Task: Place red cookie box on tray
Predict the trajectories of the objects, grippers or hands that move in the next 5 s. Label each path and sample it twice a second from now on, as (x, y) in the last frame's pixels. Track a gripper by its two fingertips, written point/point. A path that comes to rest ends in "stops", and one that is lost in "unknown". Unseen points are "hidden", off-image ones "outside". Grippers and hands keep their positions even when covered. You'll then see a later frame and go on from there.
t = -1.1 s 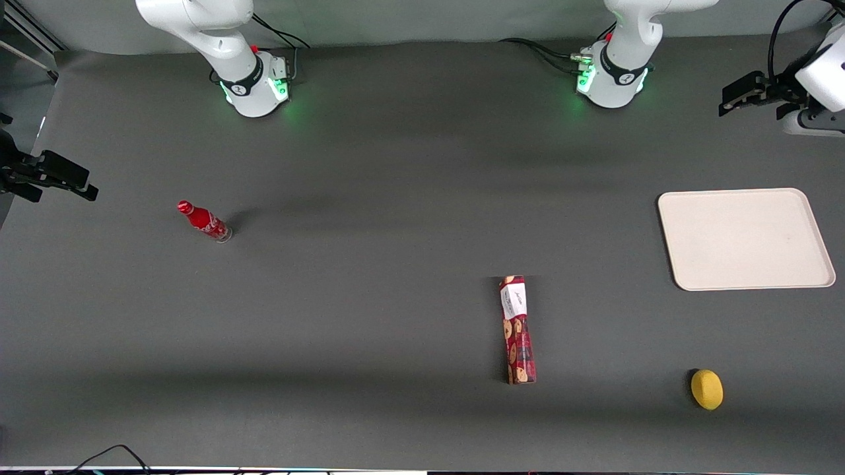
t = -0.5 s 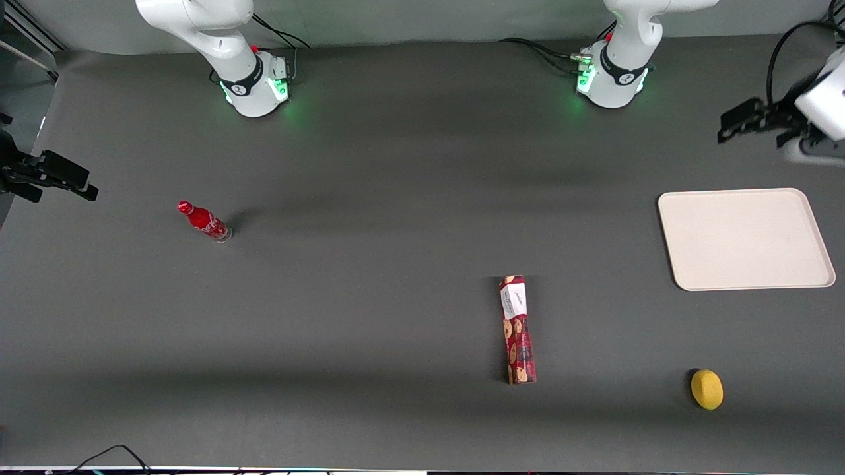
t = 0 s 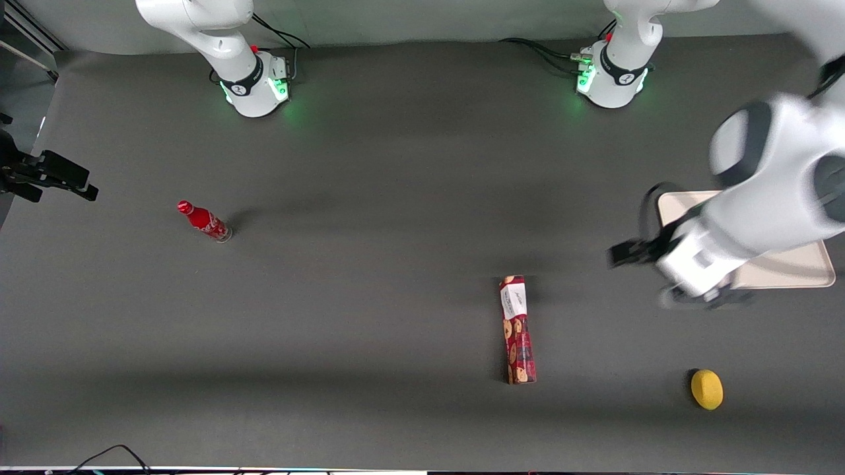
red cookie box: (518, 330) (518, 330) (518, 330) (526, 331) (545, 332) (658, 293) (770, 263) (840, 253) (824, 248) (824, 228) (817, 228)
right gripper: (611, 263)/(613, 248) (571, 287)/(579, 278) (531, 312)/(546, 308) (517, 327)/(535, 325) (535, 329)/(553, 326) (644, 285)/(665, 282) outside outside (819, 239)/(839, 240) (821, 219)/(840, 219) outside

